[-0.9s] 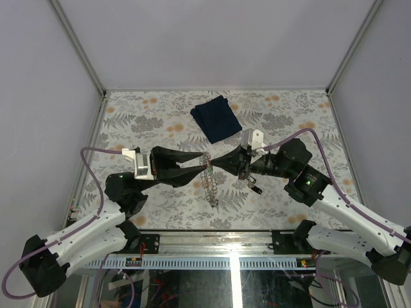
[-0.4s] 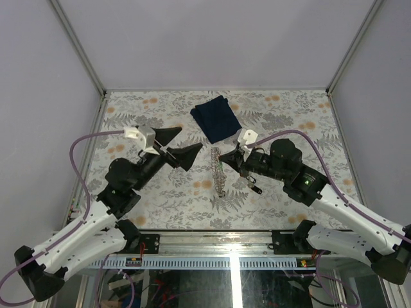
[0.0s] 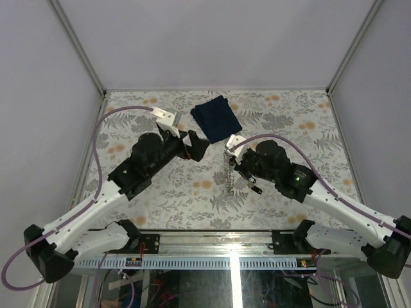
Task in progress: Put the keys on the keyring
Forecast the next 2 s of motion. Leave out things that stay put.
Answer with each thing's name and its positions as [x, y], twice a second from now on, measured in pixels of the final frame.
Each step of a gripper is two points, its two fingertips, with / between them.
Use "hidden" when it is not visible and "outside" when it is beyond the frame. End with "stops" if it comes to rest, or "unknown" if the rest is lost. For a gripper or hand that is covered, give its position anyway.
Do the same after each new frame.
large metal keyring with tagged keys: [229, 172] [222, 181] [208, 185] stops
robot's left gripper: [188, 132]/[209, 139] [167, 134]/[191, 135] [156, 131]/[181, 130] [147, 131]/[169, 125] [136, 138]/[157, 131]
robot's right gripper: [229, 162]/[229, 162] [221, 169]/[221, 169] [195, 172]/[196, 169] [209, 155]/[223, 142] [269, 140]/[290, 140]

